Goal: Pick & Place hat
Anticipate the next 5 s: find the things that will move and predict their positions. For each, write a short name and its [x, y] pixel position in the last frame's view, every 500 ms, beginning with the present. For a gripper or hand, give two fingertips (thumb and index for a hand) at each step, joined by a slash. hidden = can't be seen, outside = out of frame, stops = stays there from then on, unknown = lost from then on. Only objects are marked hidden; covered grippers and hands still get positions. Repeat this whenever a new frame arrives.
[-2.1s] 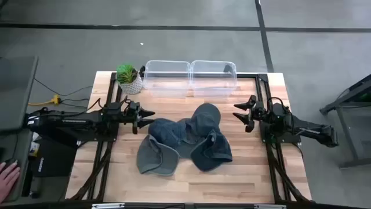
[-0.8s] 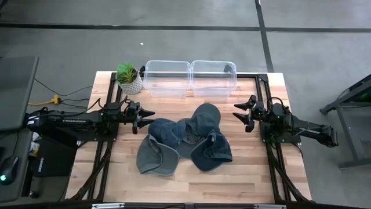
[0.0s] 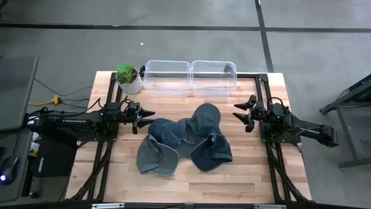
robot's left gripper: [154, 116]/[154, 121] [154, 116]/[154, 121] [154, 117]/[154, 122] [155, 112]/[155, 117] [155, 112]/[154, 116] [153, 109]/[151, 114] [151, 117]/[150, 121] [149, 121]/[148, 125] [153, 121]/[152, 126] [151, 125]/[149, 131] [152, 135]/[146, 144]

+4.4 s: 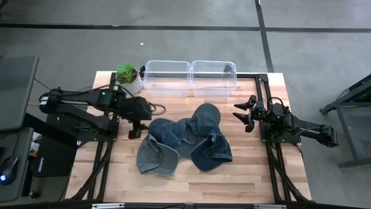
grey baseball cap: [157, 157] [157, 157] [157, 157] [157, 157] [157, 157] [157, 158] [157, 158] [157, 159] [154, 157] [152, 154] [154, 144]
robot's left gripper: [151, 122]/[150, 129] [152, 135]/[147, 143] [152, 133]/[146, 142] [156, 136]/[150, 145] [161, 139]/[155, 147] [161, 140]/[156, 147] [157, 146]/[157, 146] [157, 147]/[157, 147] [151, 147]/[151, 147] [146, 147]/[146, 147] [150, 136]/[150, 136]

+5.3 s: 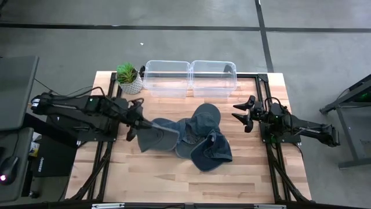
grey baseball cap: [157, 137] [162, 121] [167, 107] [169, 94] [164, 82] [164, 76] [165, 79] [166, 83] [167, 87] stops
human hand: outside outside outside outside [137, 208]/[126, 199] [146, 202]/[134, 187] [152, 191]/[142, 178] [154, 185]/[145, 173] [154, 185]/[145, 172] [154, 190]/[144, 179] outside
robot's left gripper: [153, 126]/[153, 126] [160, 108]/[160, 108] [170, 93]/[170, 93] [174, 78]/[174, 78] [167, 66]/[167, 66] [167, 62]/[167, 62] [171, 66]/[171, 66] [170, 68]/[171, 68] [167, 64]/[169, 69] [167, 58]/[170, 65] [171, 63]/[174, 70]

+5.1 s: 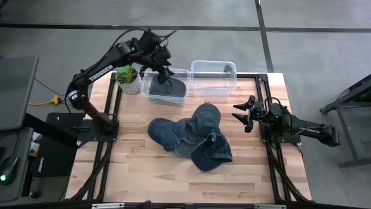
robot's left gripper: [171, 67]/[174, 74] [173, 91]/[177, 98] [164, 113]/[169, 121] [154, 128]/[160, 136] [156, 136]/[162, 144] [167, 144]/[172, 152] [169, 143]/[175, 154] [173, 142]/[178, 154] [175, 144]/[180, 155] [171, 139]/[177, 150] [170, 139]/[175, 149]

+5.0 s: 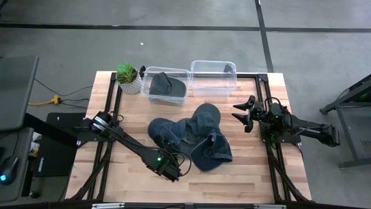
navy blue baseball cap: [166, 133] [166, 132] [165, 131] [165, 130] [165, 129] [165, 128] [166, 129] [163, 128] [156, 126] [155, 144] [155, 149]
robot's left gripper: [170, 139]/[175, 149] [168, 136]/[173, 146] [164, 131]/[170, 141] [164, 130]/[170, 139] [164, 127]/[171, 136] [164, 127]/[169, 134] [166, 132]/[166, 133] [160, 126]/[160, 126] [154, 117]/[154, 117] [151, 117]/[151, 117] [148, 118]/[148, 118]

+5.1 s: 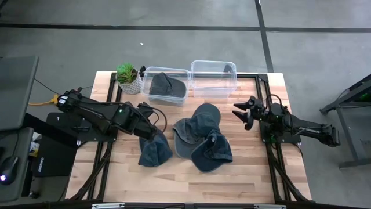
navy blue baseball cap: [155, 149] [155, 149] [155, 149] [155, 149] [155, 149] [157, 148] [159, 146] [159, 143] [159, 139] stops
robot's left gripper: [147, 118]/[147, 118] [137, 133]/[137, 133] [132, 130]/[133, 130] [131, 137]/[138, 137] [141, 149]/[147, 148] [149, 156]/[156, 156] [152, 155]/[154, 155] [155, 153]/[155, 153] [152, 148]/[152, 148] stops
robot's right gripper: [232, 111]/[233, 105] [233, 112]/[233, 107] [234, 112]/[233, 107] [233, 112]/[233, 107] [233, 113]/[232, 108] [233, 113]/[232, 108] [233, 113]/[232, 108] [234, 114]/[233, 109] [222, 113]/[222, 108] [199, 133]/[197, 123] [186, 139]/[184, 131]

